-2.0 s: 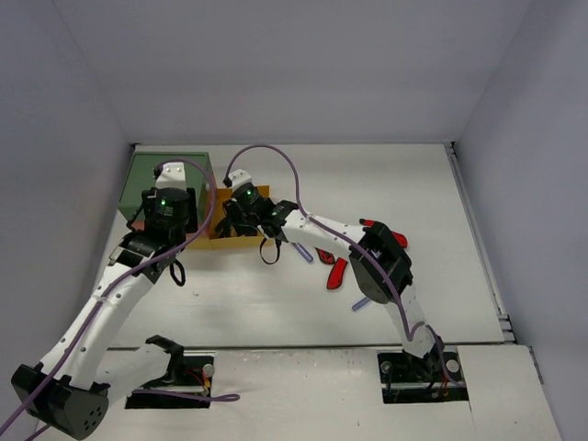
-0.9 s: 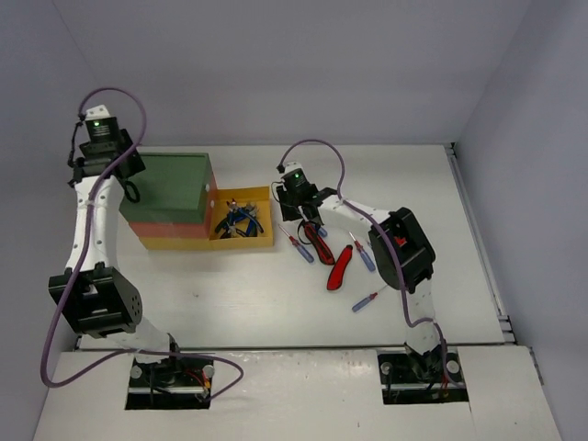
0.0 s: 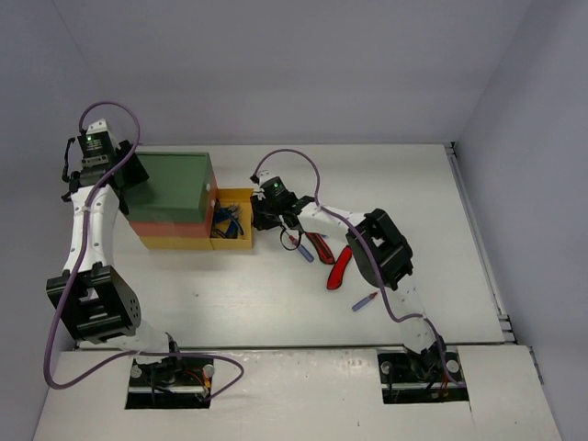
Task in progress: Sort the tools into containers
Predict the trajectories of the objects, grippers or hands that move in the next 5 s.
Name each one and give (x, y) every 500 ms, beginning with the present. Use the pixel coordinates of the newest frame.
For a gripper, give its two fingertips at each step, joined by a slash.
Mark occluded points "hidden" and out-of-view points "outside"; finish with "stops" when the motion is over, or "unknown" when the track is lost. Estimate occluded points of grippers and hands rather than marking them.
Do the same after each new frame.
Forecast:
yellow drawer: (223, 219) (196, 219) (198, 219) (199, 219) (199, 219) (199, 219) (199, 219) hidden hidden hidden hidden
red drawer: (187, 209) (190, 208) (193, 208) (194, 208) (194, 208) (194, 208) (194, 208) (210, 208) (226, 208) (241, 208) (241, 208)
green drawer: (173, 188) (177, 187) (182, 187) stops
robot's left gripper: (130, 182)/(145, 175) (136, 182)/(151, 176) (139, 185)/(154, 180) (141, 187)/(156, 181) (142, 184)/(157, 179) stops
robot's right gripper: (252, 225)/(256, 224) (218, 223)/(222, 221) (222, 228)/(228, 226) (231, 197)/(239, 194) (222, 209)/(228, 206) (217, 205)/(221, 203) (218, 206)/(219, 205) (231, 207)/(233, 206) (258, 210)/(259, 209) (269, 209)/(270, 209) (278, 200)/(288, 196)

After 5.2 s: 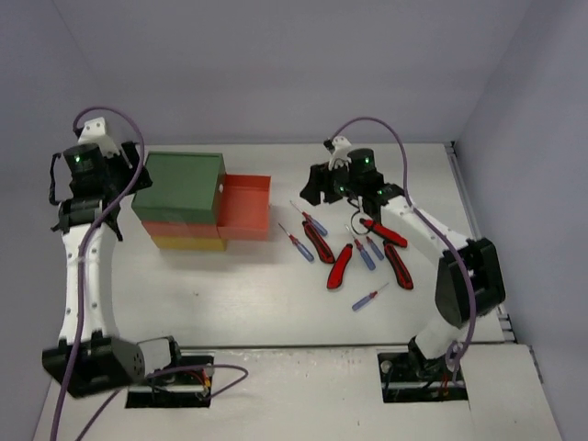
red and black utility knife: (319, 243) (319, 243) (319, 243) (318, 241) (310, 195) (261, 179) (258, 197) (256, 209) stops
robot's left gripper: (124, 178)/(147, 172) (149, 224)/(177, 222) (156, 257)/(183, 254) stops
robot's right gripper: (300, 195)/(314, 190) (315, 247)/(328, 241) (318, 255)/(333, 249) (316, 250)/(324, 247) (309, 209)/(318, 207) (253, 184)/(263, 185) (250, 192)/(264, 195) (269, 194)/(287, 196) (353, 220)/(374, 227) (335, 258)/(352, 264) (333, 266)/(348, 271)

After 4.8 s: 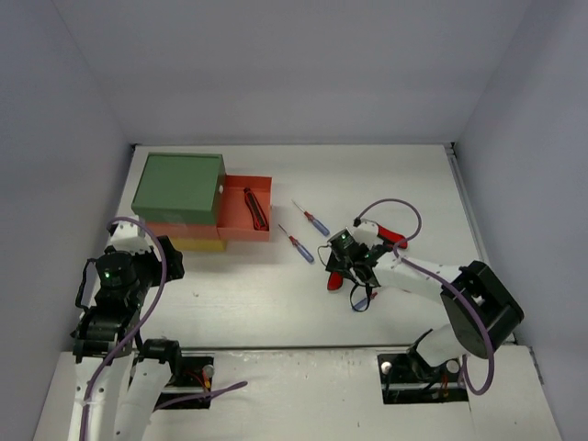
red and black utility knife: (340, 267) (336, 264) (296, 214) (261, 177) (244, 196) (234, 207) stops
robot's right gripper: (333, 267)/(350, 273) (335, 263)/(343, 266) (318, 228)/(326, 230) (248, 173)/(256, 173) (230, 194)/(238, 194) (242, 189)/(258, 189) (383, 177)/(404, 181) (387, 220)/(408, 224) (369, 230)/(390, 228) (372, 233)/(392, 231) (379, 229)/(389, 228)

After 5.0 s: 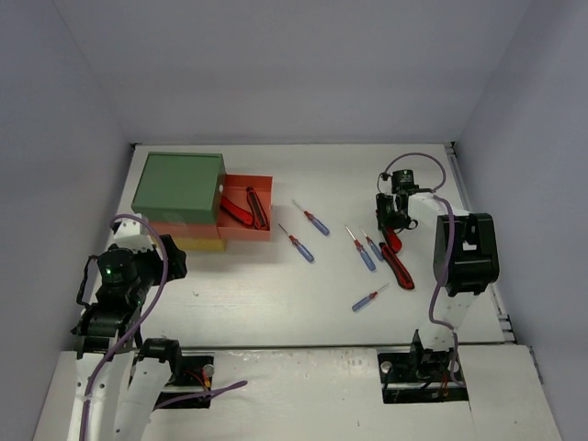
red and black utility knife: (389, 231) (381, 207) (284, 181) (243, 196) (241, 203) stops
red and black utility knife: (397, 266) (395, 266) (395, 266) hidden (395, 266) (395, 266) (395, 266) (395, 266) (395, 259) (385, 226) (277, 178)
blue-handled screwdriver: (368, 299) (368, 299) (368, 299) (368, 299) (368, 299) (368, 299) (368, 299) (368, 299) (364, 300) (342, 305) (334, 309)
robot's right gripper: (380, 228)/(389, 228) (376, 211)/(383, 211) (266, 164)/(274, 165) (233, 193)/(241, 193) (267, 189)/(288, 188) (384, 241)/(407, 246) (380, 252)/(406, 260) (379, 260)/(406, 268) (391, 254)/(397, 256) (385, 210)/(392, 212) (271, 169)/(278, 170)

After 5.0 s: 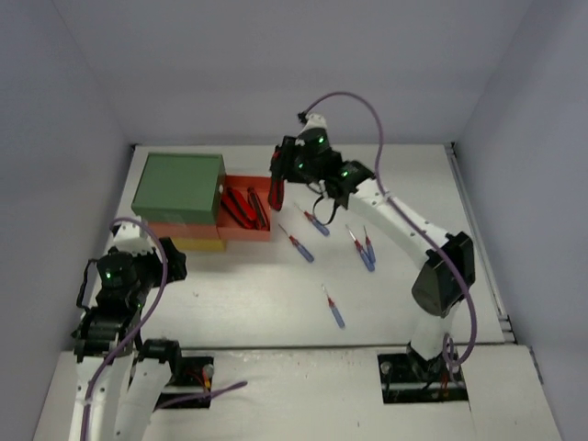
red drawer: (243, 208) (243, 208) (243, 208) (243, 208) (243, 208) (243, 208) (218, 208) (198, 208) (196, 208) (193, 208) (189, 208)
red and black utility knife: (258, 208) (258, 208) (259, 208) (262, 209) (262, 209) (262, 209) (243, 210) hidden hidden hidden hidden
red and black utility knife: (234, 210) (234, 210) (234, 210) (234, 210) (234, 210) (234, 210) (219, 213) hidden hidden hidden hidden
red and black utility knife: (241, 204) (241, 204) (241, 204) (243, 205) (243, 205) (243, 205) (225, 206) hidden hidden hidden hidden
red and black utility knife: (277, 178) (244, 190) (247, 191) (247, 197) (247, 197) (247, 197) (230, 200) hidden hidden hidden hidden
robot's left gripper: (157, 259)/(183, 254) (157, 259)/(183, 254) (157, 259)/(183, 254) (151, 249)/(178, 244) (142, 171)/(170, 163) (139, 178)/(164, 170) (148, 176)/(171, 170) (144, 177)/(166, 168) stops
robot's right gripper: (271, 169)/(278, 170) (236, 182)/(243, 181) (240, 181)/(247, 178) (244, 188)/(263, 179) (301, 183)/(319, 181) (285, 210)/(300, 207) (249, 203)/(264, 198) (217, 194)/(231, 191) (231, 204)/(245, 200) (218, 208)/(231, 204) (219, 215)/(232, 211)

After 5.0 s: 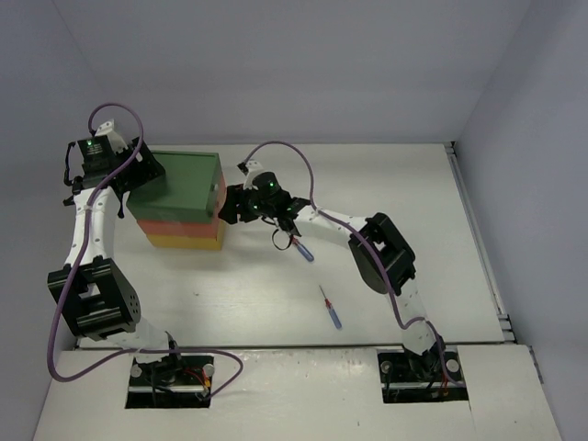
green drawer: (181, 187) (181, 187) (181, 187) (181, 187) (181, 187) (181, 187) (181, 187) (181, 187) (183, 188) (216, 191) (225, 192)
robot's right gripper: (219, 215)/(232, 211) (230, 188)/(236, 183) (216, 193)/(221, 187) (207, 190)/(212, 185) (209, 189)/(211, 187) (211, 186)/(211, 185) (210, 197)/(215, 191) (210, 192)/(212, 189) (214, 191)/(216, 189) (245, 194)/(247, 192) (257, 195)/(258, 193)

